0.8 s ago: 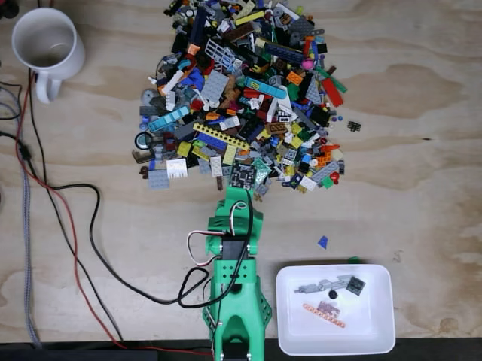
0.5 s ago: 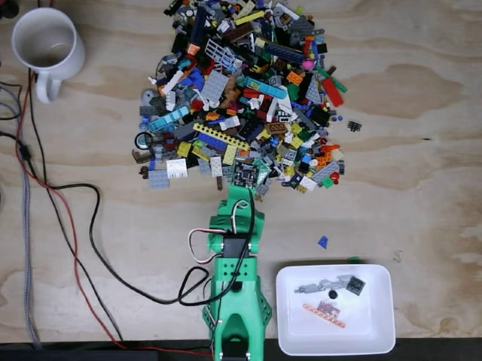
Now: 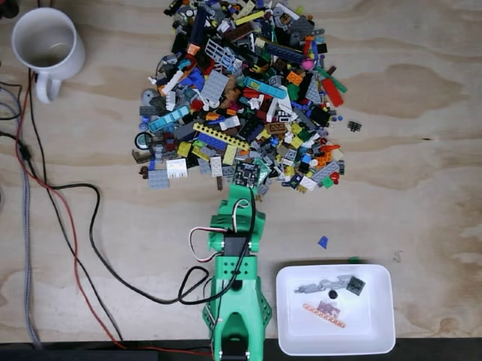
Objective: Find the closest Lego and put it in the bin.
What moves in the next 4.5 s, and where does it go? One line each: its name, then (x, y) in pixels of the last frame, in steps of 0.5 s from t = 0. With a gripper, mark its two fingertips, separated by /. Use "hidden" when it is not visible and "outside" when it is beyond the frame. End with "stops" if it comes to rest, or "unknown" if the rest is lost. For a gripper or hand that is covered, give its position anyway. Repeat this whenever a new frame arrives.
green Lego plate: (258, 171) (258, 171) (258, 171) hidden hidden hidden hidden hidden hidden (331, 284)
gripper: (242, 207)/(239, 215) (242, 207)/(239, 215) (254, 183)/(242, 198) (270, 184)/(254, 194) (268, 178)/(257, 186) (273, 173)/(262, 182) (325, 239)/(309, 244) (329, 300)/(312, 300) (324, 242)/(322, 243) (264, 195)/(264, 195)

